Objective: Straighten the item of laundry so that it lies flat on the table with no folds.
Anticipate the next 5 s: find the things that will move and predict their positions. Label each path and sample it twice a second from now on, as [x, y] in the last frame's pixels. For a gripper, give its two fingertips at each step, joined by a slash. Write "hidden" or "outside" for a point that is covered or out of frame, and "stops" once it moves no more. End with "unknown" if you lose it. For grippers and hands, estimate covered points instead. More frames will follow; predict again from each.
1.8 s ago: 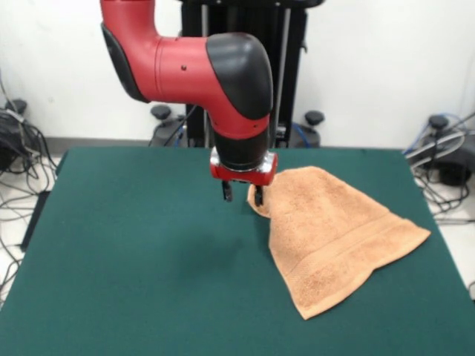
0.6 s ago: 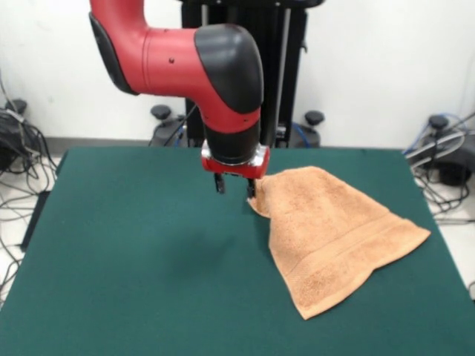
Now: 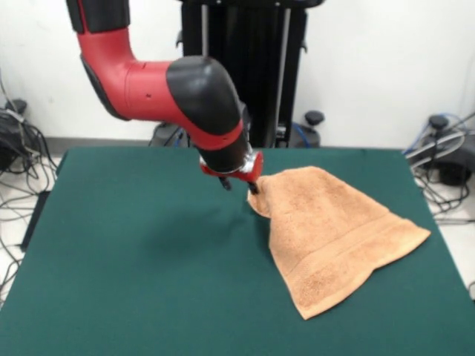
orange towel: [331, 234] [332, 234] [341, 230] [345, 224] stops
gripper: [250, 192]/[231, 190] [269, 210]/[251, 208] [291, 208]/[273, 207] [296, 193]/[277, 195] [295, 195]/[276, 198] [292, 201]/[272, 205] [292, 202]/[272, 206] [283, 196]/[264, 199] [267, 198]/[247, 201] [264, 200]/[244, 202] [262, 197]/[242, 199]

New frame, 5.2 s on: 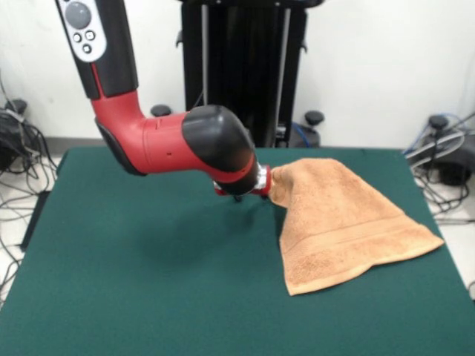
gripper: [261, 198]/[242, 199] [261, 199]/[242, 200] [261, 199]/[242, 200] [261, 199]/[243, 200] [261, 199]/[242, 200] [261, 199]/[242, 200] [261, 199]/[242, 200] [262, 198]/[243, 200] [263, 196]/[245, 197] [285, 161]/[266, 164] [304, 150]/[284, 155]

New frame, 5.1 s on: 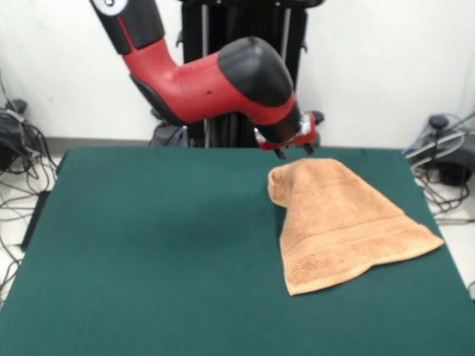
gripper: [306, 152]/[287, 157] [313, 164]/[293, 169] [304, 163]/[284, 167] [298, 163]/[278, 166] [294, 168]/[275, 171] [287, 167]/[268, 170] [280, 165]/[261, 167] [274, 170]/[255, 172] [271, 175]/[252, 176] [273, 179]/[253, 181] [281, 179]/[261, 181]

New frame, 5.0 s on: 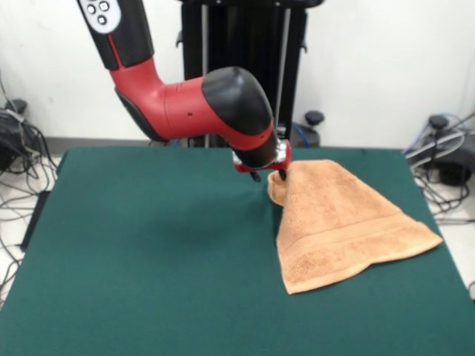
gripper: [281, 179]/[262, 181] [288, 184]/[269, 186] [288, 189]/[269, 191] [288, 195]/[268, 197] [283, 198]/[263, 200] [281, 198]/[261, 200] [270, 197]/[251, 197] stops

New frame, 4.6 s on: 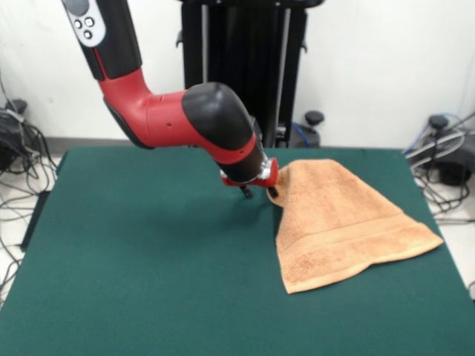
gripper: [271, 196]/[253, 197] [272, 196]/[254, 197] [273, 197]/[255, 197] [273, 197]/[255, 197] [275, 197]/[257, 197] [277, 197]/[259, 197] [278, 197]/[261, 197] [283, 197]/[265, 197] [284, 197]/[266, 197] [286, 198]/[271, 198] [279, 199]/[279, 199]

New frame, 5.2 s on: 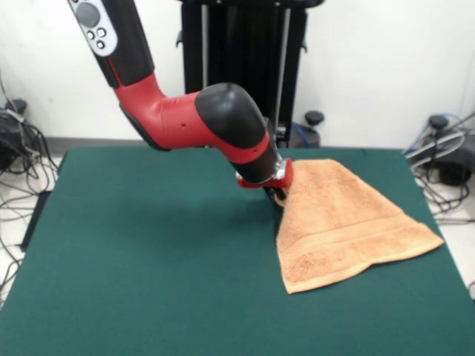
orange towel: [344, 223] [344, 224] [345, 226] [337, 228] [328, 229] [316, 230] [302, 231] [285, 233] [272, 234] stops
gripper: [279, 199]/[279, 199] [284, 199]/[284, 199] [288, 199]/[288, 199] [252, 195]/[252, 195] [235, 195]/[235, 195] [217, 202]/[217, 202] [199, 214]/[199, 214] [179, 229]/[179, 229] [166, 237]/[166, 237] [166, 237]/[161, 237] [166, 237]/[157, 237]

